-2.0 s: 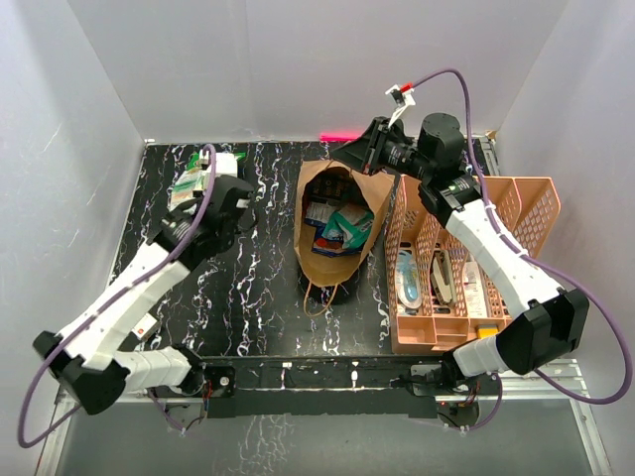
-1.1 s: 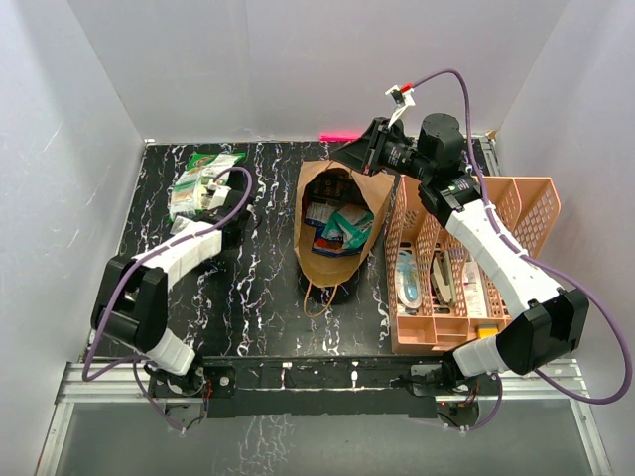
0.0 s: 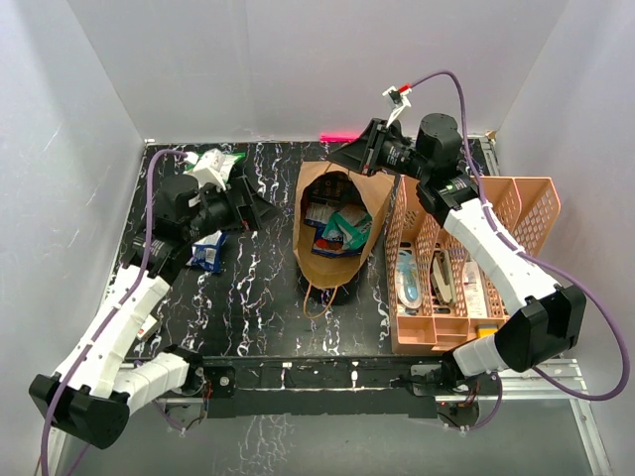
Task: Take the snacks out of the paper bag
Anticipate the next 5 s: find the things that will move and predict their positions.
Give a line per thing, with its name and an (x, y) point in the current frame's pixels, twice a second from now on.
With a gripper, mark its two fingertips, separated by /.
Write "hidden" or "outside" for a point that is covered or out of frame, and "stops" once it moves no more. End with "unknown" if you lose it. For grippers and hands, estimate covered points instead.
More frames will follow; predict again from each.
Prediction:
brown paper bag: (338, 223) (339, 224) (339, 224) (340, 224) (341, 222) (342, 222) (342, 224) (342, 226) (349, 228) (351, 221) (348, 212)
teal snack packet: (347, 228) (344, 230) (345, 229) (348, 228) (349, 226) (350, 226) hidden (357, 238) (350, 228) (344, 243) (273, 197)
blue and orange Burts crisp packet: (335, 241) (334, 243) (335, 242) (335, 241) hidden hidden hidden hidden (343, 253) (352, 239) (343, 234)
large dark blue snack packet: (327, 213) (326, 215) (327, 214) (328, 213) (329, 212) (329, 212) hidden hidden hidden (347, 224) (343, 222)
robot's left gripper: (255, 214)/(281, 210) (295, 226)/(318, 233) (301, 253)/(328, 265) (329, 270)/(357, 282) (330, 253)/(354, 248) (336, 241)/(352, 232) (340, 236)/(360, 227) (352, 221)/(354, 221) (343, 218)/(344, 218) (341, 236)/(341, 237) (272, 191)/(273, 191)

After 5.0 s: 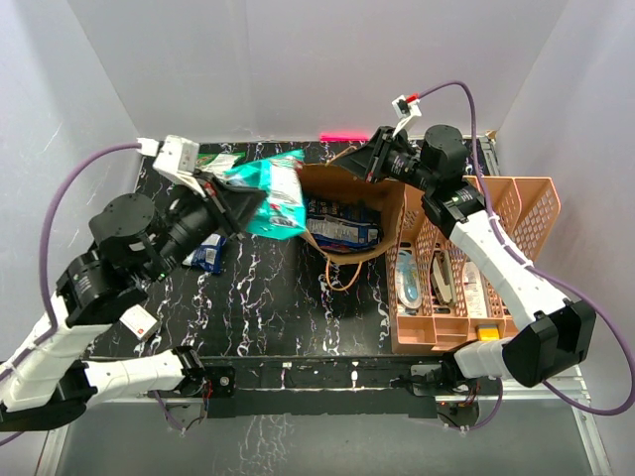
brown paper bag: (347, 211) (345, 209) (345, 210) (345, 211) (343, 203) (322, 191) (311, 226) (311, 226) (314, 222) stops
teal snack packet: (269, 194) (228, 216) (216, 210) (207, 219) (208, 219) (208, 219) (207, 222) (205, 217) stops
blue and orange Burts crisp packet: (342, 234) (339, 232) (339, 233) (339, 234) (343, 236) (315, 208) (307, 258) (308, 259) (313, 257) stops
large dark blue snack packet: (342, 222) (340, 220) (340, 221) (340, 222) (345, 218) hidden (307, 242) (308, 240) (312, 239) stops
robot's left gripper: (267, 189)/(268, 189) (219, 210)/(220, 209) (209, 198)/(210, 198) (196, 206)/(198, 205) (191, 201)/(213, 192) (198, 195)/(222, 186) (198, 211)/(231, 198) (245, 262)/(267, 249) (302, 289)/(321, 288) (301, 275)/(313, 265) (299, 272)/(307, 262)
robot's right gripper: (336, 159)/(337, 159) (336, 160)/(337, 160) (337, 159)/(339, 159) (338, 156)/(339, 156) (337, 101)/(339, 100) (311, 128)/(312, 127) (273, 206)/(274, 205) (278, 190)/(279, 189) (287, 189)/(288, 188) (292, 186)/(293, 186) (293, 186)/(294, 186)

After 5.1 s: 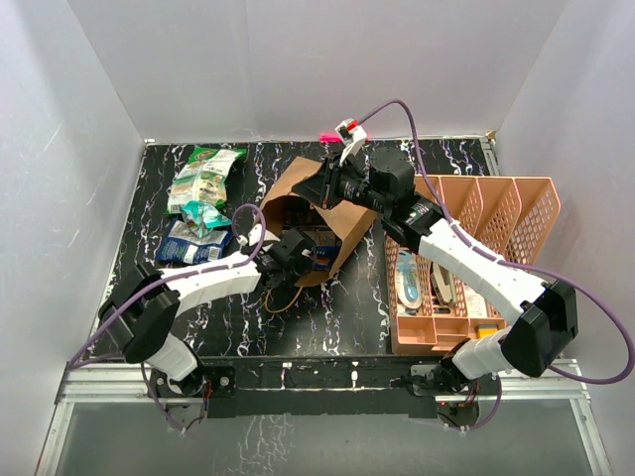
teal snack packet: (205, 217) (204, 217) (203, 217) (203, 217) hidden hidden hidden (206, 219) (207, 223) (204, 226) (197, 231)
blue and orange Burts crisp packet: (314, 254) (310, 246) (307, 237) (278, 229) (232, 215) (223, 228) (235, 198) (216, 176) (207, 197) (201, 218) (205, 216)
large dark blue snack packet: (314, 237) (316, 234) (319, 230) (324, 239) (321, 238) (323, 239) (324, 240) (326, 243) stops
robot's left gripper: (299, 271)/(307, 261) (303, 257)/(304, 256) (297, 224)/(298, 223) (278, 217)/(279, 217) (229, 194)/(231, 195) (225, 216)/(226, 216) (232, 178)/(233, 178) (207, 144)/(208, 143) (198, 217)/(199, 217) (179, 233)/(181, 231) (179, 236)/(199, 219)
robot's right gripper: (293, 186)/(294, 186) (292, 187)/(293, 187) (299, 197)/(301, 197) (306, 193)/(308, 193) (310, 192)/(311, 191) (314, 191)/(315, 191) (315, 193)/(316, 192) (316, 193)/(317, 192) (316, 193)/(317, 192) (310, 198)/(311, 197) (308, 199)/(310, 198)

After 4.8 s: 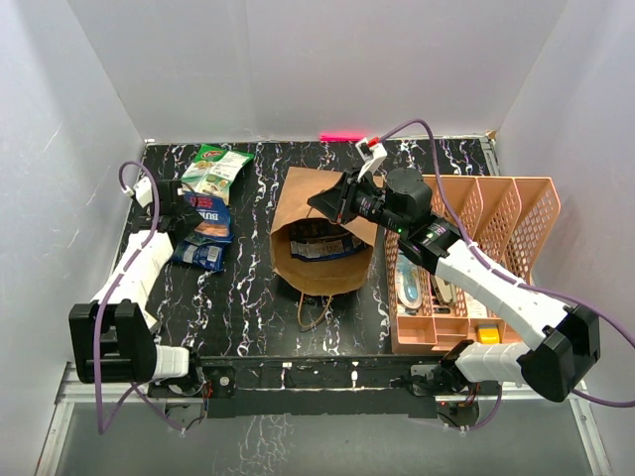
brown paper bag: (323, 230) (323, 230) (323, 230) (324, 230) (306, 236) (308, 234) (313, 238) (314, 239) (316, 235) (319, 227) (320, 230)
large dark blue snack packet: (326, 245) (326, 245) (326, 245) (326, 245) (296, 255) (296, 252) (304, 257) (307, 258) (304, 256) (303, 248) (311, 246)
robot's left gripper: (173, 237)/(190, 221) (199, 242)/(222, 223) (260, 256)/(274, 249) (307, 284)/(318, 282) (297, 282)/(313, 279) (280, 288)/(301, 278) (284, 282)/(299, 265) (292, 271)/(302, 258) (294, 271)/(306, 256) (301, 253)/(303, 250) (303, 242)/(304, 242)
robot's right gripper: (308, 199)/(310, 198) (308, 199)/(310, 198) (308, 198)/(310, 197) (306, 199)/(307, 198) (260, 220)/(260, 219) (268, 205)/(269, 205) (279, 199)/(281, 198) (281, 198)/(282, 198) (283, 199)/(284, 199) (289, 200)/(290, 199) (297, 198)/(299, 198)

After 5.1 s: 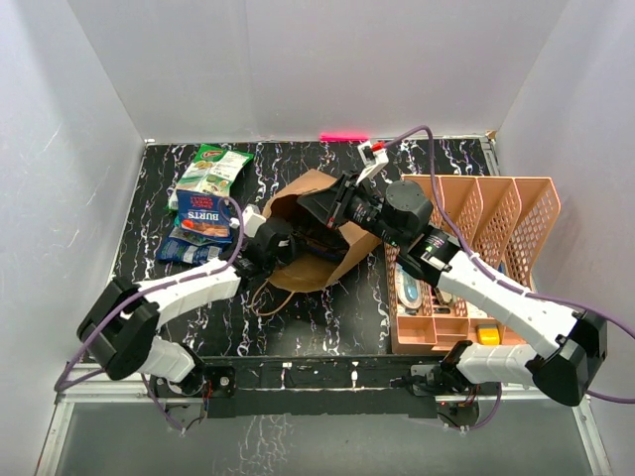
brown paper bag: (319, 231) (319, 233) (319, 229) (319, 225) (319, 224) (319, 218) (319, 215) (319, 213) (322, 207) (325, 200) (325, 199)
large dark blue snack packet: (314, 246) (311, 248) (298, 233) (292, 227) (285, 217) (261, 191) (239, 181) (224, 175) (219, 178) stops
robot's left gripper: (302, 240)/(303, 239) (295, 235)/(295, 234) (293, 221)/(294, 221) (289, 213)/(290, 212) (285, 204)/(285, 203) (260, 176)/(261, 176) (237, 165)/(238, 164) (221, 153)/(222, 153) (228, 168)/(229, 168) (207, 159)/(209, 159) (215, 159)/(216, 159)
robot's right gripper: (298, 198)/(299, 197) (302, 195)/(303, 195) (309, 188)/(311, 188) (315, 186)/(317, 186) (316, 187)/(317, 187) (311, 192)/(313, 192) (312, 191)/(314, 191) (315, 191)/(317, 191) (332, 187)/(334, 186) (344, 180)/(346, 179) (346, 179)/(348, 178)

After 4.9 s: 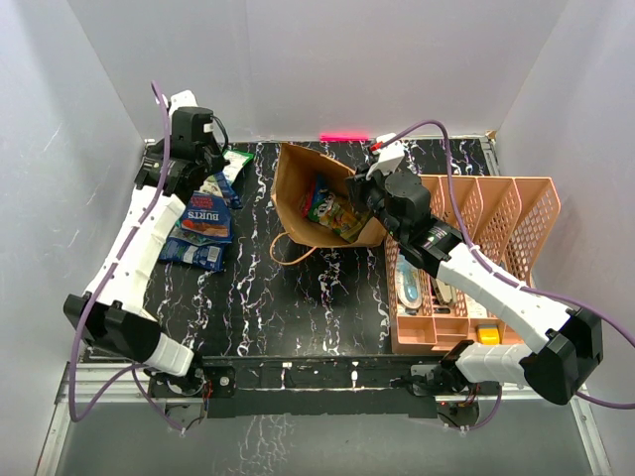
brown paper bag: (325, 199) (325, 199) (325, 201) (324, 202) (322, 208) (318, 220) (314, 232) (305, 246) (308, 244) stops
large dark blue snack packet: (219, 180) (226, 179) (219, 184) (215, 193) (218, 197) (218, 198) (217, 198) stops
robot's left gripper: (213, 159)/(214, 158) (220, 158)/(220, 158) (213, 162)/(214, 162) (194, 195)/(194, 195) (189, 202)/(201, 187) (198, 202)/(215, 180) (212, 205)/(234, 187) (217, 241)/(240, 225) (225, 252)/(246, 236) (229, 253)/(252, 239) (256, 266)/(273, 259)
robot's right gripper: (345, 179)/(348, 178) (347, 179)/(349, 178) (348, 180)/(350, 179) (348, 182)/(350, 181) (345, 184)/(346, 183) (329, 191)/(331, 190) (289, 233)/(290, 232) (285, 250)/(286, 250) (284, 235)/(285, 234) (295, 219)/(296, 219) (298, 215)/(299, 215)

